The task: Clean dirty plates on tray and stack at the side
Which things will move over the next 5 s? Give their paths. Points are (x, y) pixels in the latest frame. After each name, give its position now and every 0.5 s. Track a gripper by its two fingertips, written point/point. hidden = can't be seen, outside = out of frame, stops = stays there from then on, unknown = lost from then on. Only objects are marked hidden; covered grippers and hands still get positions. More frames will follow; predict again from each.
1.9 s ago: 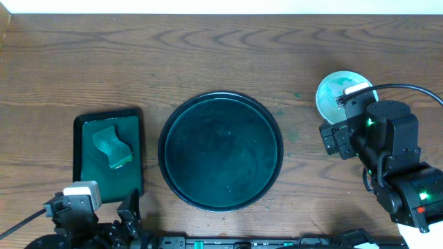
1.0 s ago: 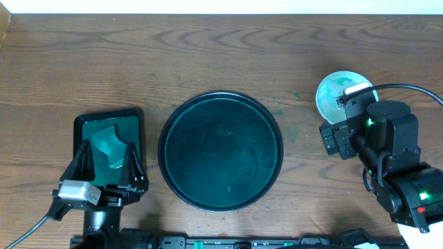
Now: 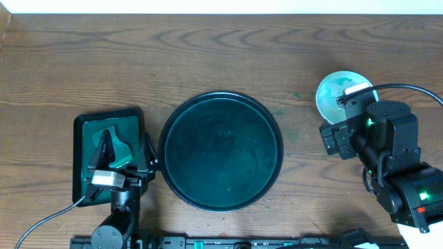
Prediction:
robot's left gripper: (107, 132)/(143, 133) (124, 137)/(155, 136) (129, 144)/(157, 141) stops
robot's right gripper: (326, 121)/(371, 106) (327, 121)/(371, 106) (327, 121)/(371, 106) (327, 121)/(371, 106) (327, 121)/(371, 106) (327, 121)/(371, 106) (343, 98)/(395, 90) (353, 113)/(404, 109) (348, 136)/(390, 129) (342, 134)/(379, 131) (328, 139)/(360, 143)

